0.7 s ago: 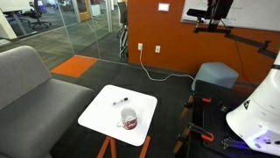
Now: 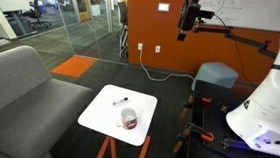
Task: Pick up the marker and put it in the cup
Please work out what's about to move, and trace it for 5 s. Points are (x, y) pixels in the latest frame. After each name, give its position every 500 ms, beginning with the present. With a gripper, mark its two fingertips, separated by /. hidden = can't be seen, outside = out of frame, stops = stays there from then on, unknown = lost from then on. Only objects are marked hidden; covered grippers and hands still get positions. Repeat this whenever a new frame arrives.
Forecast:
marker with black cap: (120, 101) (120, 101) (120, 101) (120, 101) (120, 101) (120, 101) (120, 101) (118, 99) (110, 96) (108, 98) (115, 105)
gripper: (179, 28)/(179, 40) (150, 64)/(152, 76) (129, 73)/(131, 84) (124, 72)/(127, 83) (118, 84)/(122, 95) (114, 96)/(119, 105) (111, 99)/(114, 106) (111, 101)/(112, 103) (98, 98)/(99, 100) (100, 97)/(102, 99) (107, 105)/(110, 106)

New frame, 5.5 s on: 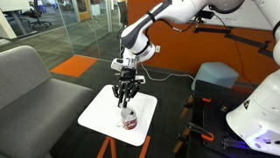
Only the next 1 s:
marker with black cap: (126, 109) (123, 110) (129, 120)
gripper: (120, 108)/(124, 108) (117, 109)/(120, 109) (112, 106)/(121, 107)

